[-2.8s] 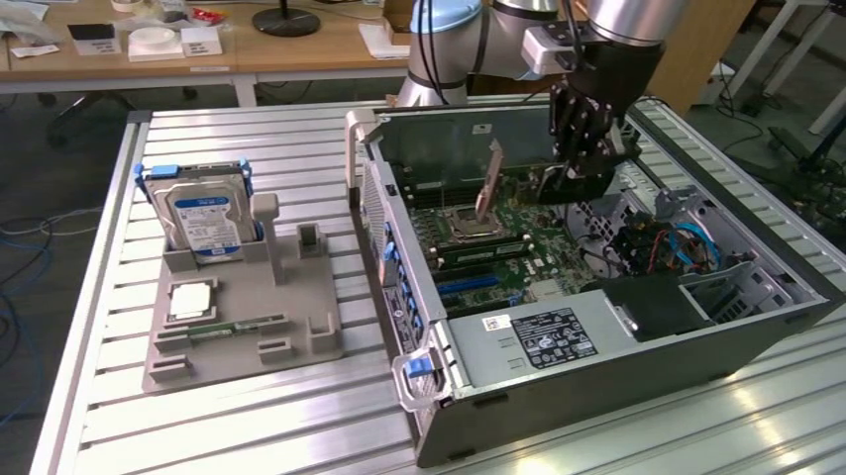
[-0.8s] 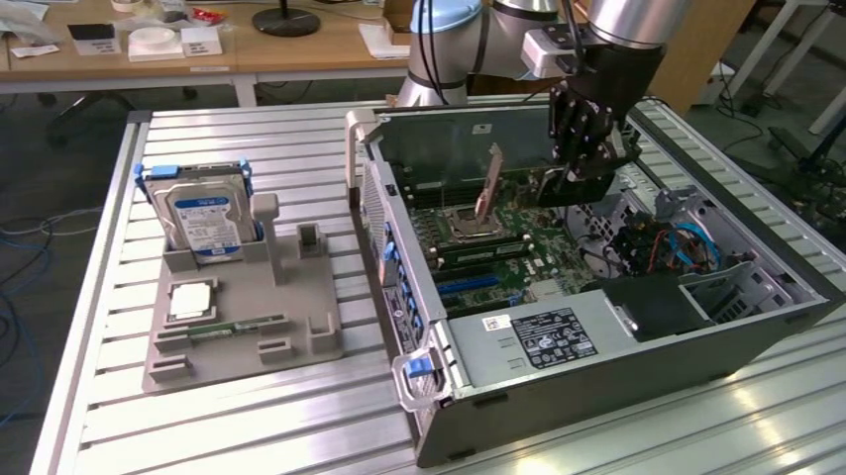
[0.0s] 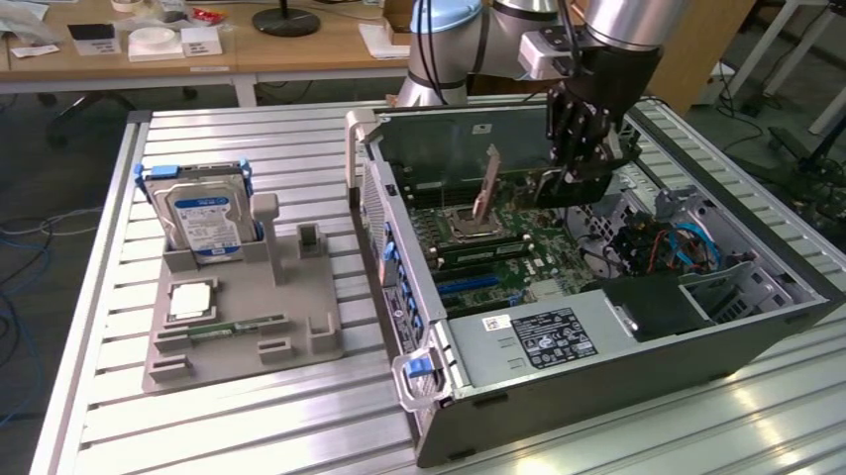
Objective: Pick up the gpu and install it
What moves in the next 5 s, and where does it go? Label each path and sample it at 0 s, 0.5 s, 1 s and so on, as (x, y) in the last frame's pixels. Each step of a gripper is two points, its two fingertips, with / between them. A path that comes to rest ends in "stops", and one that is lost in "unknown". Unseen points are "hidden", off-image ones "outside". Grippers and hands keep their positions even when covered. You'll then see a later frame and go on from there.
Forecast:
graphics card with metal bracket: (542, 190) (540, 194) (538, 198) (536, 202) (533, 206) (530, 210) (527, 214) (525, 216) (520, 219) (516, 221) (512, 223)
gripper: (554, 180)/(560, 190) (553, 183)/(559, 193) (551, 186)/(557, 196) (547, 190)/(554, 200) (545, 194)/(551, 204) (543, 198)/(550, 209) (539, 203)/(546, 213) (538, 204)/(544, 214) (533, 206)/(539, 216) (527, 208)/(533, 219) (526, 211)/(532, 222)

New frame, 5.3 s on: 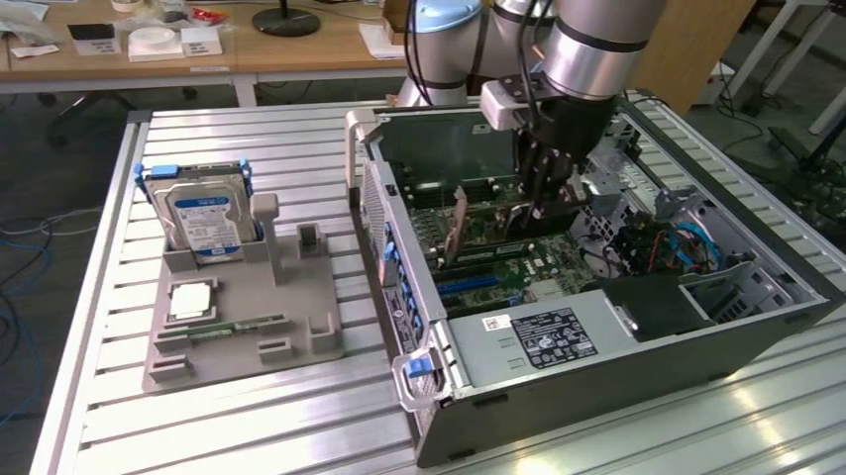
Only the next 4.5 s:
graphics card with metal bracket: (510, 224) (505, 228) (501, 230) (500, 231) (497, 232) (495, 234) (491, 237) (487, 240) (484, 242) (482, 244)
gripper: (524, 213)/(530, 224) (518, 218)/(524, 228) (514, 220)/(520, 231) (512, 221)/(518, 232) (510, 223)/(516, 233) (509, 226)/(515, 236) (503, 229)/(509, 240) (500, 231)/(506, 242) stops

